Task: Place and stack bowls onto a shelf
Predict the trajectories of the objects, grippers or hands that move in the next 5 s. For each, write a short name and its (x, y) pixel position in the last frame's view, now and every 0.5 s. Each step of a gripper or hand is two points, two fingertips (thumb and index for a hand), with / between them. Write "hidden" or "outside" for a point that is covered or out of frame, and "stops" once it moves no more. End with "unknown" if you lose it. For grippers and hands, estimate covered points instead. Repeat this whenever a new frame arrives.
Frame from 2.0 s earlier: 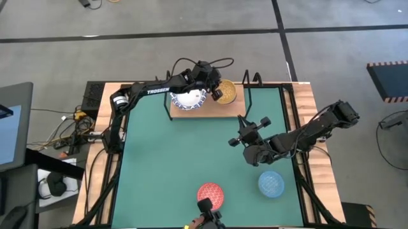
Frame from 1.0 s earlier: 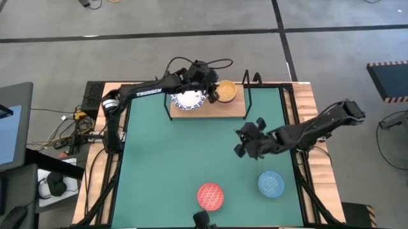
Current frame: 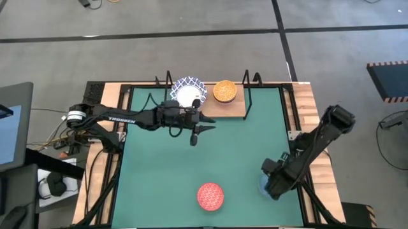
light blue bowl: (271, 184) (254, 173) (237, 162) (228, 150) (226, 142) (225, 139) (224, 138) (221, 136) (219, 123) (221, 97) (224, 87)
robot's left gripper: (216, 122)/(215, 126) (213, 117)/(214, 123) (219, 125)/(218, 131) (223, 132)/(222, 140) (224, 125)/(224, 133) (222, 123)/(222, 124) (221, 123)/(222, 125) (220, 122)/(220, 123) (218, 117)/(218, 118) (216, 77)/(216, 77) (220, 77)/(221, 77)
robot's right gripper: (274, 176)/(278, 168) (275, 177)/(275, 176) (244, 160)/(245, 159) (236, 141)/(237, 140) (233, 134)/(234, 133) (231, 131)/(232, 130) (228, 129)/(229, 128) (224, 131)/(224, 131) (227, 140)/(227, 140) (232, 157)/(233, 156) (234, 160)/(235, 159)

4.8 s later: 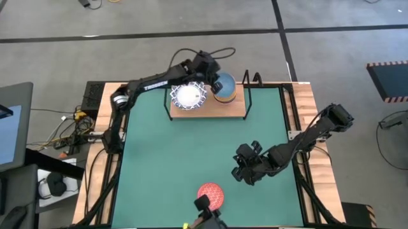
red patterned bowl: (210, 197) (210, 197) (210, 197) (210, 197) (210, 197) (210, 197) (210, 197) (210, 197) (210, 197) (207, 204) (207, 204)
human hand: (202, 219)/(193, 225) (200, 214)/(193, 220) (198, 211)/(191, 218) (201, 216)/(195, 222) (203, 219)/(198, 225) outside outside outside outside outside outside
robot's left gripper: (219, 74)/(219, 75) (219, 78)/(221, 80) (217, 74)/(220, 77) (213, 77)/(216, 80) (221, 79)/(223, 83) (217, 91)/(219, 96) (192, 116)/(193, 123) (183, 144)/(183, 150) (194, 154)/(193, 160) (194, 156)/(193, 162) (194, 163)/(193, 169)
robot's right gripper: (233, 158)/(234, 157) (235, 161)/(235, 160) (234, 160)/(235, 160) (234, 161)/(234, 160) (234, 159)/(234, 158) (232, 154)/(234, 152) (220, 161)/(224, 156) (213, 176)/(216, 171) (212, 183)/(215, 177) (213, 192)/(216, 186) (216, 188)/(218, 184)

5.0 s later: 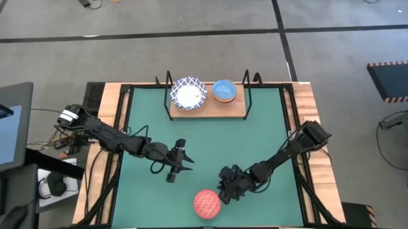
red patterned bowl: (207, 204) (210, 204) (212, 203) (215, 195) (220, 178) (219, 160) (217, 153) (217, 149) (220, 155) (222, 160) (225, 156)
robot's left gripper: (194, 163)/(193, 169) (194, 165)/(192, 171) (194, 164)/(192, 170) (194, 163)/(193, 169) (197, 156)/(196, 161) (202, 148)/(202, 154) (211, 139)/(212, 144) (213, 135)/(213, 138) (213, 134)/(213, 134) (211, 137)/(211, 141) (217, 127)/(218, 131)
robot's right gripper: (216, 188)/(218, 184) (215, 194)/(218, 187) (218, 195)/(219, 191) (216, 190)/(216, 189) (229, 165)/(230, 164) (225, 149)/(226, 149) (223, 142)/(223, 142) (224, 139)/(224, 139) (222, 139)/(222, 138) (227, 149)/(227, 149) (231, 150)/(231, 150)

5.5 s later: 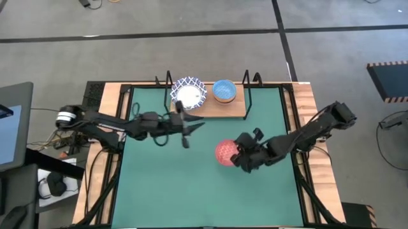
red patterned bowl: (228, 153) (222, 121) (225, 89) stops
robot's left gripper: (205, 118)/(206, 122) (185, 109)/(186, 113) (182, 103)/(184, 107) (182, 101)/(183, 105) (182, 102)/(183, 105) (179, 105)/(181, 109) (162, 114)/(163, 118) (160, 116)/(161, 119) (160, 115)/(161, 118) (161, 116)/(162, 120) (167, 122)/(168, 125)
robot's right gripper: (234, 141)/(235, 141) (229, 105)/(230, 105) (232, 79)/(233, 79) (232, 79)/(233, 79) (234, 76)/(238, 74) (229, 117)/(231, 112) (244, 137)/(244, 135) (243, 152)/(243, 152) (252, 136)/(252, 135) (260, 133)/(260, 133) (258, 131)/(258, 131)

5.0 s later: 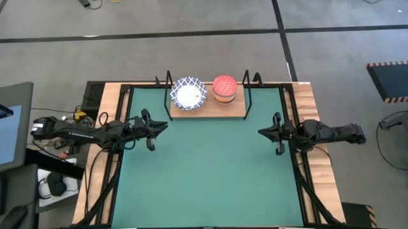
robot's left gripper: (167, 122)/(168, 125) (165, 124)/(165, 124) (157, 127)/(157, 127) (161, 134)/(161, 135) stops

